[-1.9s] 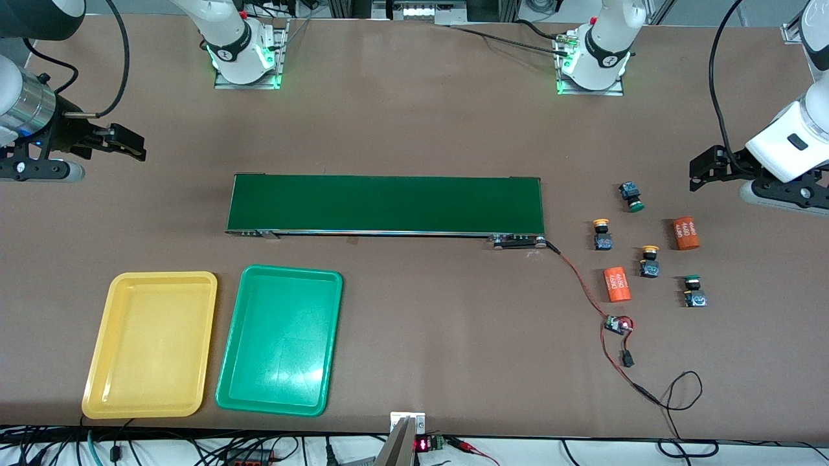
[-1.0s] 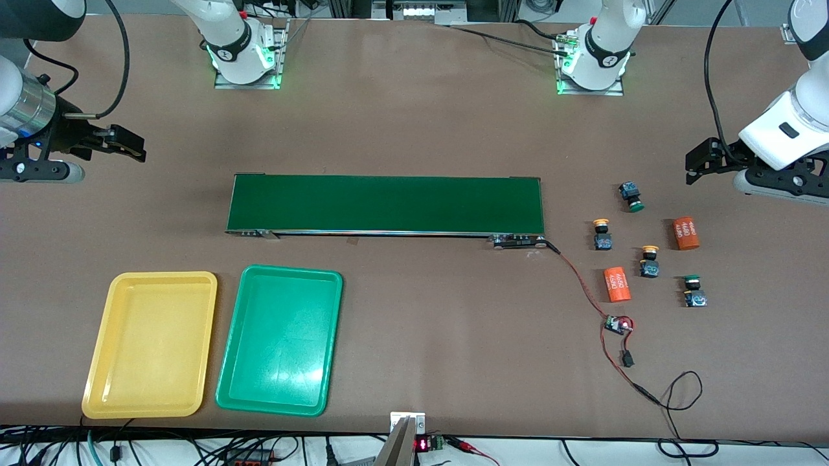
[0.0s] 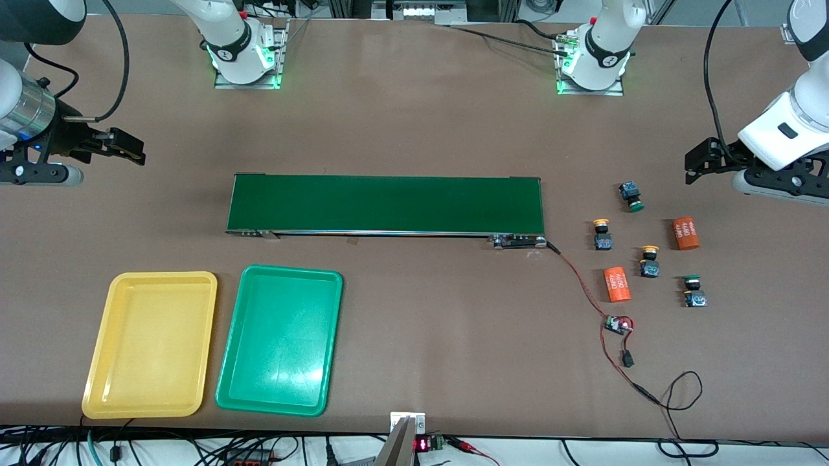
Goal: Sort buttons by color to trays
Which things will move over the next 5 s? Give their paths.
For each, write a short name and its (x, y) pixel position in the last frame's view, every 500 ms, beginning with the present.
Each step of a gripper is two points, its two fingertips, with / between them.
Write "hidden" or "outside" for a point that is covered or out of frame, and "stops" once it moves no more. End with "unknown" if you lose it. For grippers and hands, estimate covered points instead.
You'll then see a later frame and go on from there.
orange cylinder: (618, 283) (618, 283) (618, 283) (618, 283) (618, 283) (618, 283) (618, 283) (618, 278) (618, 274) hidden (484, 199)
robot's left gripper: (688, 181)/(742, 190) (688, 180)/(741, 189) (686, 177)/(739, 187) (664, 197)/(710, 206) (642, 255)/(684, 257) (614, 289)/(651, 289) (596, 281)/(630, 282) (607, 286)/(626, 287) (585, 256)/(604, 264) (524, 224)/(536, 241) (487, 188)/(490, 206)

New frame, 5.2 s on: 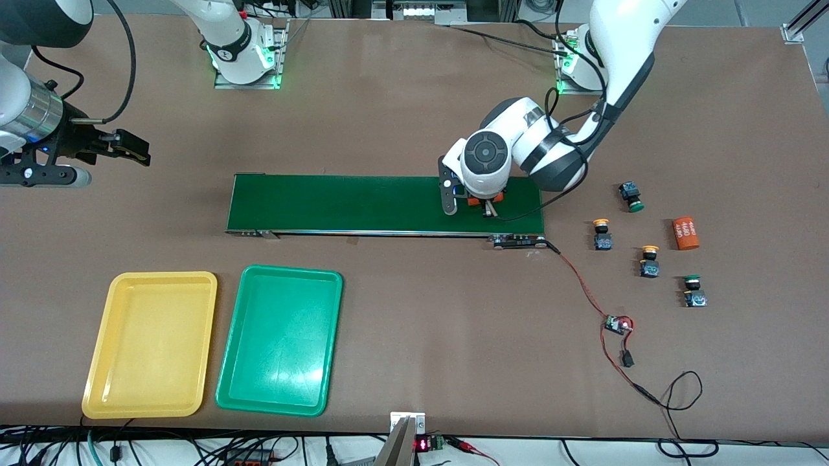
orange cylinder: (484, 199) (479, 203) (474, 206) (467, 205) (460, 205) (452, 205) (445, 205) (438, 205) (430, 205) (423, 205) (415, 205)
yellow push button: (602, 234) (602, 234) (602, 234) hidden hidden (602, 234) (602, 234) (602, 234) (603, 234) (598, 230) (538, 209)
robot's left gripper: (483, 186)/(485, 204) (486, 185)/(489, 215) (524, 187)/(542, 221) (574, 222)/(612, 240) (592, 231)/(633, 236) (616, 234)/(656, 234) (598, 228)/(635, 227) (592, 239)/(627, 241) (590, 241)/(607, 242) (594, 242)/(610, 243) (524, 215)/(540, 217)

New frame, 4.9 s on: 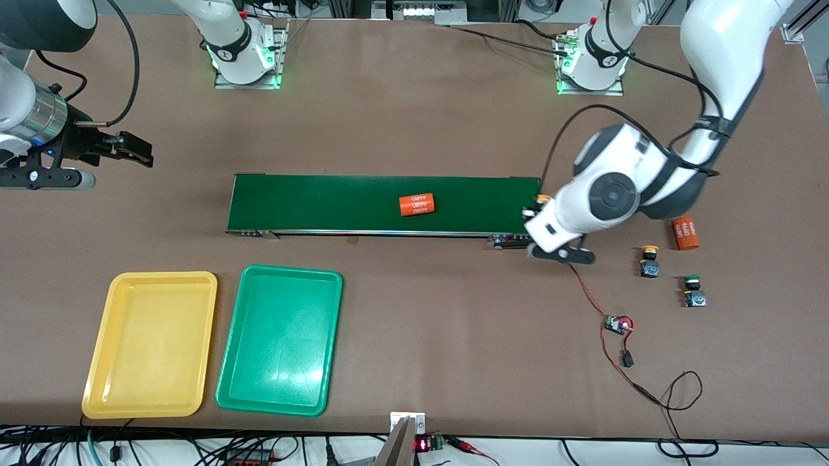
orange cylinder: (416, 205) (409, 205) (401, 205) (393, 204) (386, 203) (380, 203) (372, 203) (365, 203) (357, 203) (348, 203) (341, 203)
yellow push button: (543, 210) (500, 203) (473, 199) (467, 199) (460, 199) (452, 199) (445, 199) (437, 199) (430, 199) (422, 199) (415, 199)
yellow push button: (649, 261) (649, 261) (649, 261) (649, 261) hidden (649, 261) (649, 261) hidden hidden hidden (487, 201)
robot's left gripper: (532, 220)/(548, 222) (482, 207)/(497, 208) (466, 207)/(496, 208) (519, 234)/(555, 228) (623, 260)/(662, 257) (629, 273)/(666, 275) (631, 269)/(659, 272) (633, 269)/(649, 270) (573, 245)/(589, 248) (485, 205)/(500, 205) (482, 217)/(511, 214)
robot's right gripper: (100, 162)/(149, 163) (100, 162)/(149, 163) (100, 162)/(149, 163) (102, 162)/(151, 163) (107, 161)/(155, 162) (117, 150)/(164, 151) (133, 151)/(178, 150) (204, 158)/(247, 158) (265, 164)/(307, 165) (285, 174)/(324, 176) (287, 174)/(327, 177)

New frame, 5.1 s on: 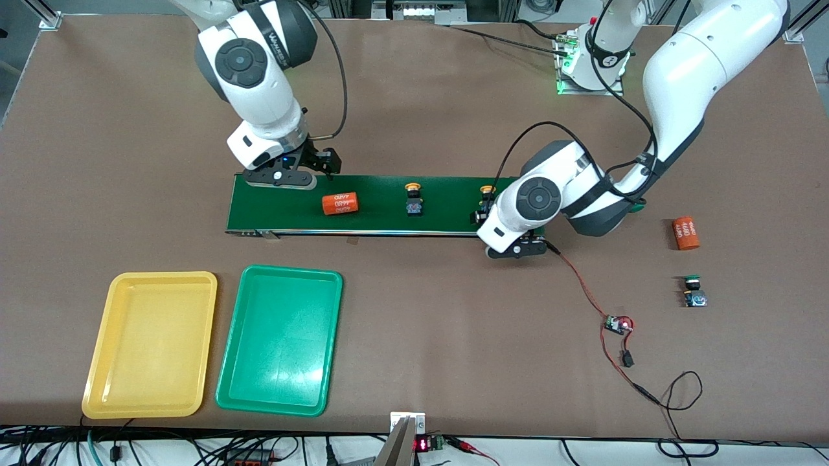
orange cylinder: (339, 203) (332, 203) (323, 203) (315, 203) (307, 203) (298, 203) (290, 203) (283, 202) (275, 202) (267, 202) (259, 202)
yellow push button: (413, 199) (404, 198) (397, 198) (389, 198) (383, 198) hidden hidden hidden hidden hidden hidden
yellow push button: (487, 201) (479, 201) (471, 201) (463, 201) (454, 201) (446, 201) (438, 201) (430, 201) (422, 201) (414, 201) (406, 201)
orange cylinder: (685, 233) hidden hidden (685, 233) (685, 232) (684, 230) (684, 229) hidden hidden hidden (477, 205)
robot's left gripper: (481, 220)/(515, 216) (531, 256)/(566, 246) (617, 264)/(654, 258) (654, 239)/(692, 235) (670, 237)/(706, 236) (672, 233)/(690, 233) (663, 232)/(683, 234) (625, 230)/(644, 239) (547, 206)/(559, 222) (489, 188)/(495, 205) (475, 191)/(483, 218)
robot's right gripper: (290, 175)/(329, 178) (317, 169)/(355, 172) (345, 179)/(382, 180) (357, 186)/(393, 186) (360, 194)/(394, 192) (352, 206)/(385, 205) (358, 215)/(373, 214) (317, 234)/(334, 236) (222, 262)/(240, 261) (143, 278)/(163, 276) (126, 308)/(144, 305)

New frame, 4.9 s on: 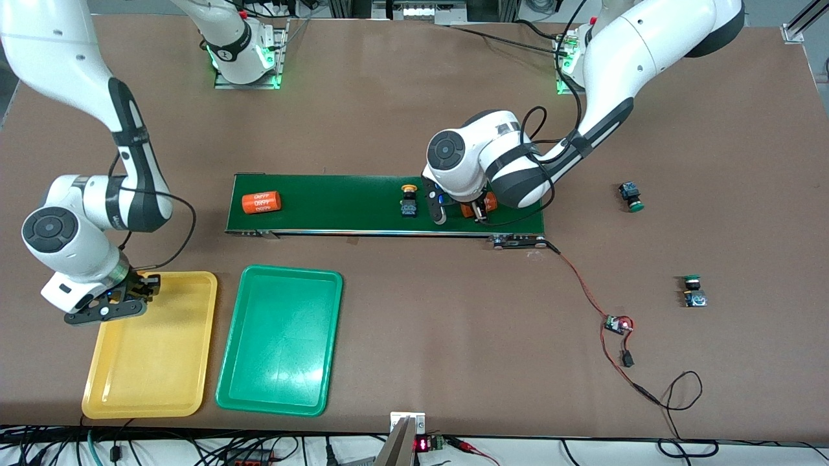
orange cylinder: (260, 202) (253, 202) (245, 202) (238, 202) (232, 202) (213, 214) (194, 229) stops
yellow push button: (408, 201) (401, 201) (393, 200) (386, 199) (378, 199) (371, 199) (364, 199) (356, 199) (347, 199) hidden hidden
orange cylinder: (479, 205) (470, 204) (462, 203) (454, 203) (448, 202) (441, 202) (434, 202) (425, 202) (418, 202) (410, 202) (401, 202)
green push button: (694, 291) (694, 291) (694, 291) (694, 291) (694, 291) (694, 291) (692, 289) (639, 262) (551, 228) (509, 212) (488, 205)
robot's left gripper: (476, 193)/(483, 215) (497, 193)/(511, 225) (549, 220)/(582, 241) (652, 262)/(695, 267) (682, 293)/(721, 293) (680, 297)/(714, 296) (684, 295)/(699, 294) (630, 266)/(646, 267) (538, 234)/(554, 233) (478, 207)/(493, 206) (469, 205)/(491, 203)
robot's right gripper: (129, 302)/(147, 299) (131, 317)/(149, 313) (130, 321)/(149, 317) (117, 325)/(153, 317) (128, 300)/(169, 294) (204, 255)/(243, 255) (279, 225)/(319, 226) (309, 215)/(346, 217) (319, 206)/(354, 208) stops

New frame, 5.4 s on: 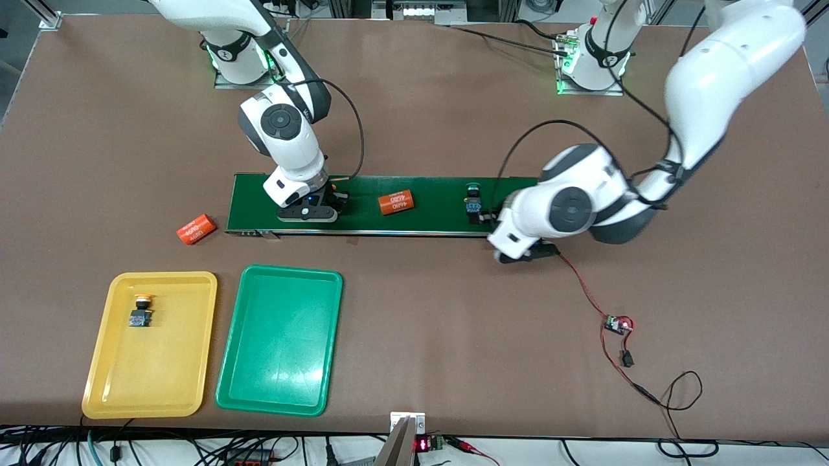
orange cylinder: (395, 202) (387, 202) (378, 202) (370, 202) (362, 202) (354, 202) (346, 202) (339, 202) (331, 202) (323, 201) (315, 201)
green push button: (473, 199) (464, 199) (456, 199) (448, 199) (440, 199) (432, 199) (424, 199) (416, 199) (409, 199) (401, 199) (393, 198)
green push button: hidden hidden hidden (631, 197) (631, 197) (631, 197) (633, 200) (610, 206) (568, 207) (524, 205) (481, 203)
robot's left gripper: (478, 217)/(513, 211) (551, 246)/(588, 237) (598, 258)/(637, 255) (638, 228)/(675, 229) (632, 203)/(664, 200) (618, 194)/(646, 188) (622, 195)/(634, 193) (620, 200)/(635, 199) (518, 194)/(533, 195) (479, 196)/(497, 198) (522, 198)/(561, 199)
robot's right gripper: (319, 216)/(336, 216) (308, 223)/(323, 224) (244, 252)/(262, 252) (198, 283)/(215, 282) (151, 312)/(169, 309) (165, 325)/(182, 322) (157, 328)/(191, 323) (149, 318)/(190, 313) (161, 278)/(202, 277) (176, 228)/(215, 229) (247, 193)/(285, 197)

